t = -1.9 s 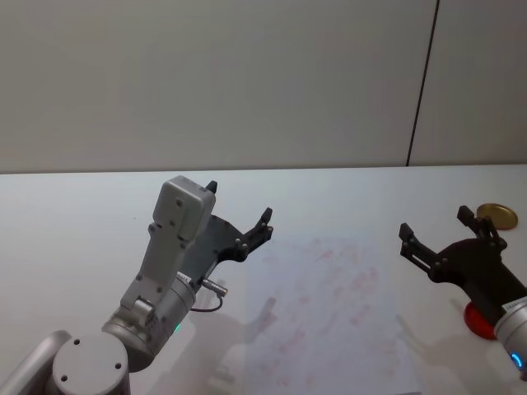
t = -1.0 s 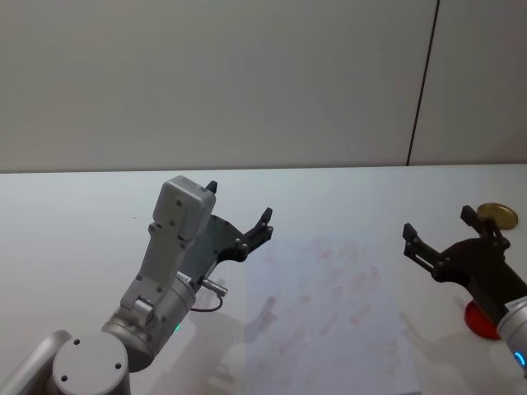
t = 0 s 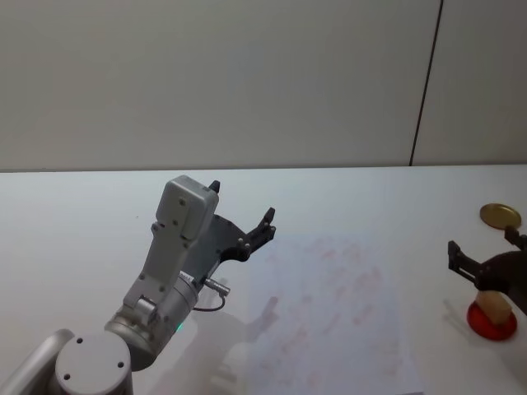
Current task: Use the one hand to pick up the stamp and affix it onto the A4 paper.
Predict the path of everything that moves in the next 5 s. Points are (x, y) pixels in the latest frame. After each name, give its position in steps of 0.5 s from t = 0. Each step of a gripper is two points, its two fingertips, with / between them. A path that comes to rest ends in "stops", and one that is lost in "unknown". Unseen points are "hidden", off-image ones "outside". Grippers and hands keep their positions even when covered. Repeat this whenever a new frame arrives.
wooden stamp: (493, 304) (493, 304) (493, 304) (493, 304) (493, 304) (493, 304) (490, 298) (479, 273) (432, 258) (385, 271) (366, 278)
robot's right gripper: (448, 248)/(502, 233) (452, 261)/(504, 248) (454, 273)/(505, 259) (456, 282)/(506, 269) (454, 293)/(501, 279) (460, 294)/(487, 285) (469, 288)/(480, 284) (456, 259)/(467, 255) (404, 242)/(414, 236) (361, 260)/(370, 254) (344, 269)/(352, 262)

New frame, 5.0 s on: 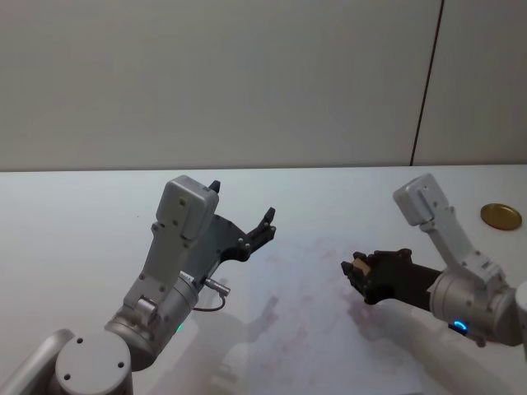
wooden stamp: (366, 278) (361, 284) (360, 292) (360, 297) (359, 297) (373, 281) (402, 266) (434, 269) (461, 280) (481, 290) (495, 300)
robot's right gripper: (344, 269)/(352, 262) (339, 275)/(347, 268) (339, 284)/(347, 277) (339, 290)/(347, 282) (339, 291)/(347, 284) (350, 272)/(358, 264) (378, 254)/(387, 247) (412, 258)/(421, 251) (437, 268)/(446, 262) (456, 279)/(465, 273) (471, 288)/(480, 282)

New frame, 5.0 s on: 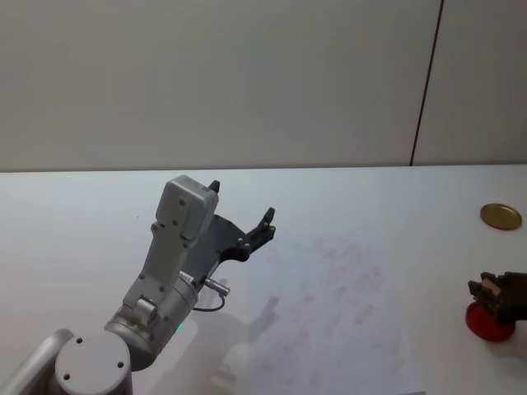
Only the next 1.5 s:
robot's right gripper: (471, 288)/(480, 282) (475, 291)/(483, 285) (470, 298)/(480, 291) (457, 305)/(485, 285)

